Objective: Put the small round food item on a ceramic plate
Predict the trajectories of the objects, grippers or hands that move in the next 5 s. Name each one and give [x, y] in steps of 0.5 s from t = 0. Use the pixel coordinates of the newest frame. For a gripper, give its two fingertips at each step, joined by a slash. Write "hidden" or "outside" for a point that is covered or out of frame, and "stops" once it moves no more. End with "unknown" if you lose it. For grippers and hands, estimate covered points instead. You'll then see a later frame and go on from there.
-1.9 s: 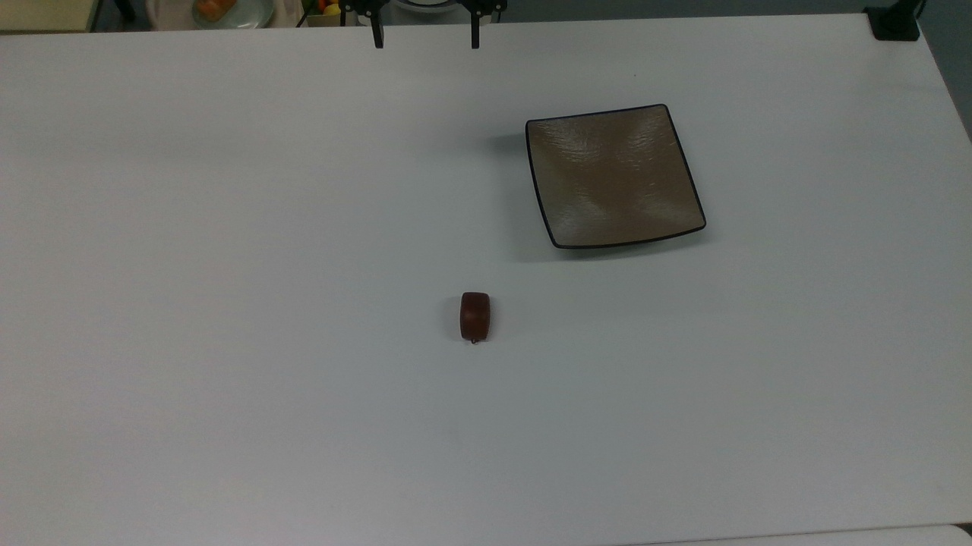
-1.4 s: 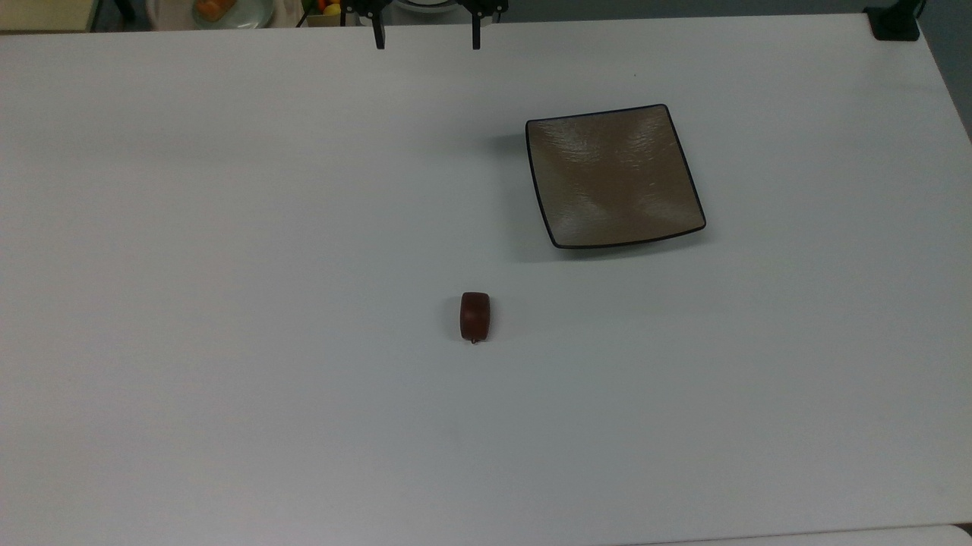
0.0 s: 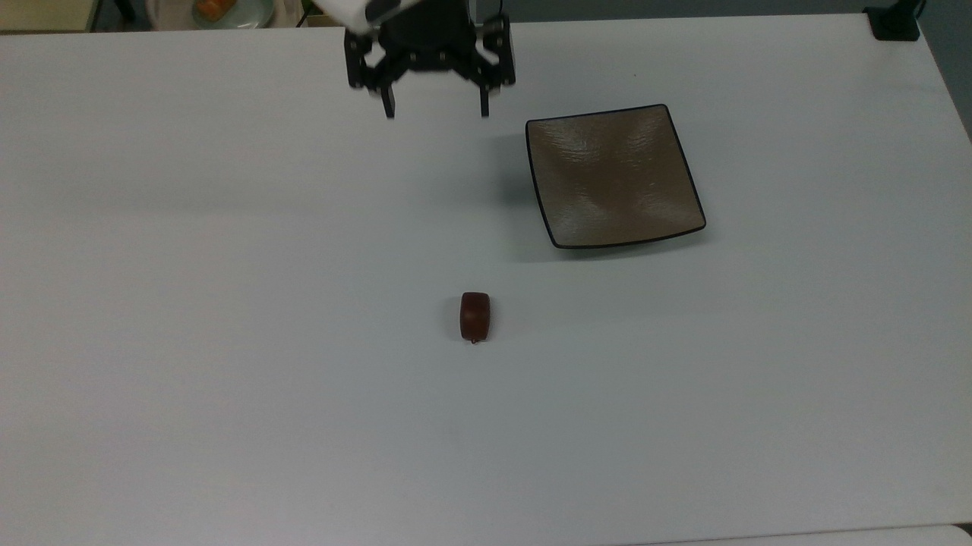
small brown round food item: [475, 317] [475, 317] [475, 317] [475, 317] [475, 317] [475, 317] [475, 317] [475, 318] [472, 309] [469, 260] [477, 131]
gripper: [396, 112]/[480, 111] [407, 200]/[486, 200] [440, 264]/[516, 263] [437, 285]/[511, 286] [436, 301]/[505, 302] [444, 308]/[510, 308] [449, 308]/[506, 308] [469, 311]/[485, 312] [470, 310]/[484, 311] [464, 265]/[473, 266] [472, 119]/[483, 118]

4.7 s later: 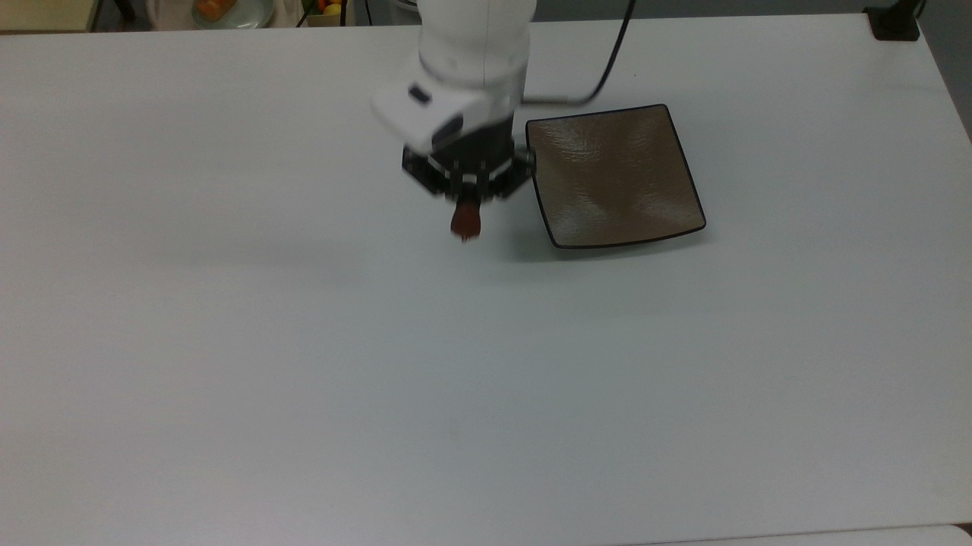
small brown round food item: [466, 215] [488, 63] [527, 21] [575, 69] [600, 132] [611, 174] [612, 182] [593, 182] [600, 180] stops
gripper: [462, 211]/[473, 211] [480, 55]/[491, 54] [521, 17]/[531, 14] [568, 62]/[577, 59] [600, 128]/[608, 126] [610, 169]/[617, 167] [601, 177]/[619, 172] [581, 177]/[641, 163] [576, 150]/[645, 136] [480, 34]/[560, 29] [423, 37]/[505, 29]

